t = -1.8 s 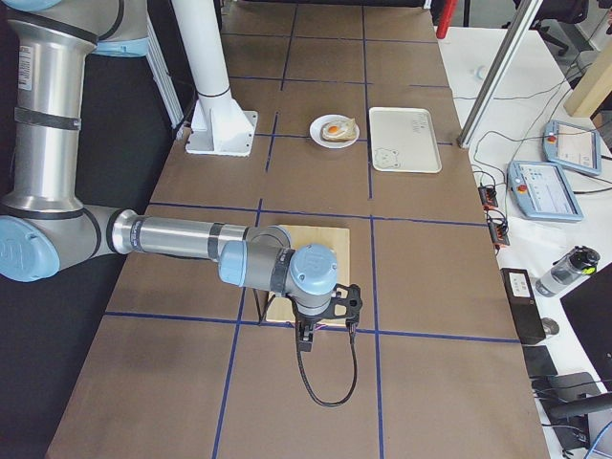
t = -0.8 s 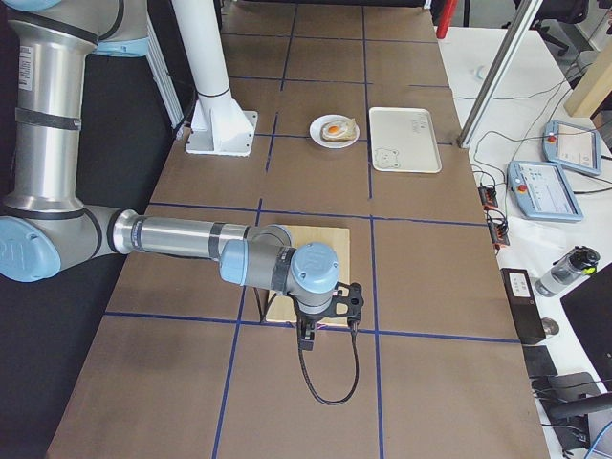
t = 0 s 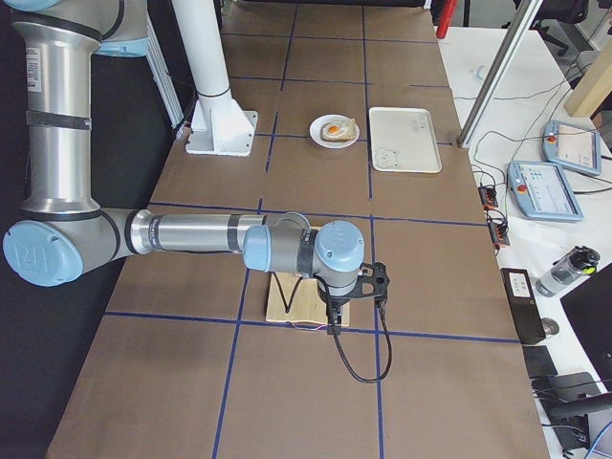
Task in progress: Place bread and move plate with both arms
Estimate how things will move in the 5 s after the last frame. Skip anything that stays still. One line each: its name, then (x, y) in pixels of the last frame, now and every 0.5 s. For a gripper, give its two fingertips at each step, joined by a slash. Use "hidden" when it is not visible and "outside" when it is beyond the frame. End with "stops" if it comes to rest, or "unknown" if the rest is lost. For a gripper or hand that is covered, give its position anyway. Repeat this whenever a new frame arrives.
bread slice: hidden hidden hidden (313, 272) (313, 272) (313, 272) (313, 272) (313, 272) (315, 267) (332, 238) (365, 171)
robot's right gripper: (333, 290)/(333, 326) (335, 280)/(333, 314) (329, 269)/(325, 299) (322, 269)/(317, 296) (318, 267)/(314, 292) (315, 271)/(313, 286) (314, 273)/(312, 284) (313, 280)/(313, 281) (315, 275)/(315, 275) (331, 240)/(331, 241) (361, 175)/(361, 175)

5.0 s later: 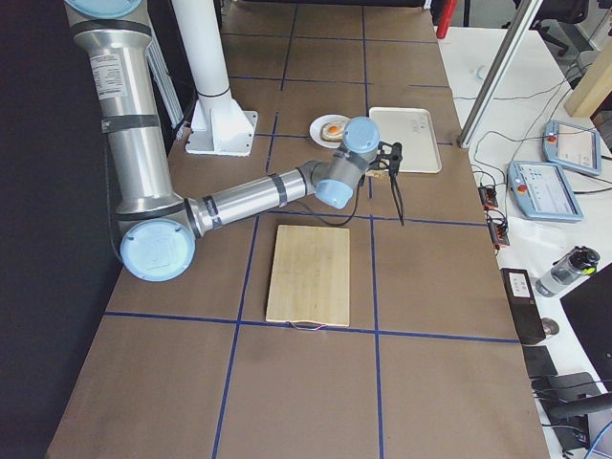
bread slice: (366, 169) (347, 132) (335, 122) (331, 125) (332, 125) hidden hidden (332, 125) stops
robot's left gripper: outside/(332, 4) outside/(332, 4) outside/(332, 4) outside/(332, 4) outside/(334, 4) (342, 0)/(339, 7) (350, 18)/(348, 23) (353, 39)/(356, 42) (350, 59)/(355, 59) (334, 90)/(342, 86) (327, 107)/(334, 104)
robot's right gripper: (362, 173)/(361, 173) (352, 127)/(352, 128) (334, 122)/(334, 123) (329, 133)/(329, 134) (334, 130)/(333, 138) (359, 126)/(356, 148) (372, 152)/(372, 172) (365, 204)/(372, 227) (343, 248)/(351, 277) (340, 261)/(345, 292) (338, 265)/(343, 297)

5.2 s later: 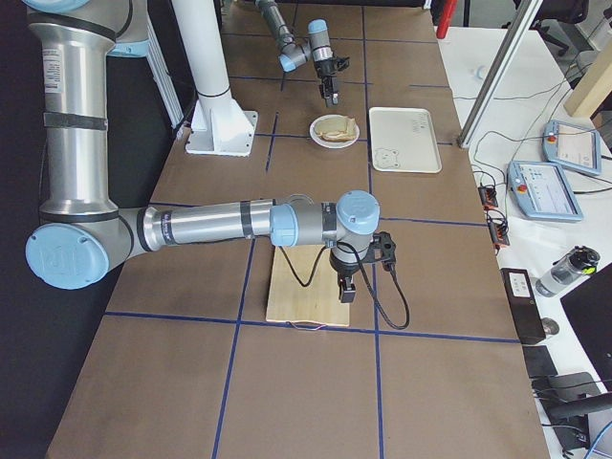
bread slice: (332, 125) (332, 125) (332, 125) (332, 125) (334, 126) (343, 124) (353, 122) (364, 121) (394, 121) (400, 124) (404, 127)
round white plate: (335, 131) (335, 131) (335, 131) (335, 131) (336, 132) (345, 131) (353, 129) (363, 128) (394, 129) (400, 131) (405, 132)
robot's left gripper: (326, 110)/(332, 107) (323, 117)/(328, 114) (324, 121)/(329, 119) (326, 123)/(329, 121) (327, 125)/(329, 123) (329, 123)/(329, 122) (331, 117)/(331, 117) (350, 118)/(350, 117) (378, 119)/(378, 119) (388, 123)/(389, 122) (390, 123)/(391, 122)

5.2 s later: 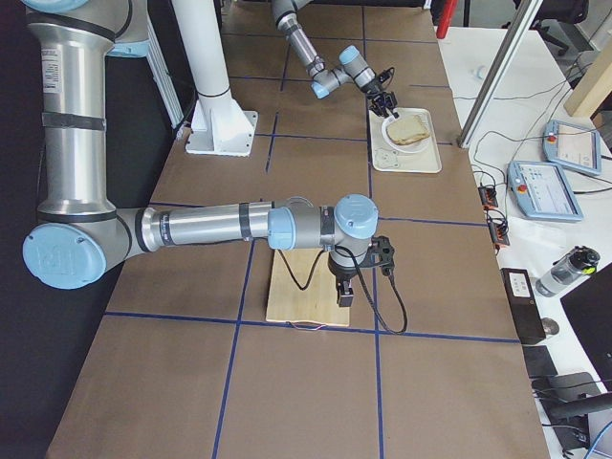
robot's left gripper: (388, 123)/(393, 120) (382, 105)/(395, 100) (374, 62)/(384, 64) (360, 32)/(364, 40) (354, 11)/(354, 20) outside/(349, 2) outside outside/(334, 3) stops
robot's right gripper: (337, 269)/(341, 301) (337, 270)/(341, 301) (336, 271)/(340, 303) (331, 278)/(333, 311) (322, 287)/(324, 321) (319, 289)/(321, 322) stops

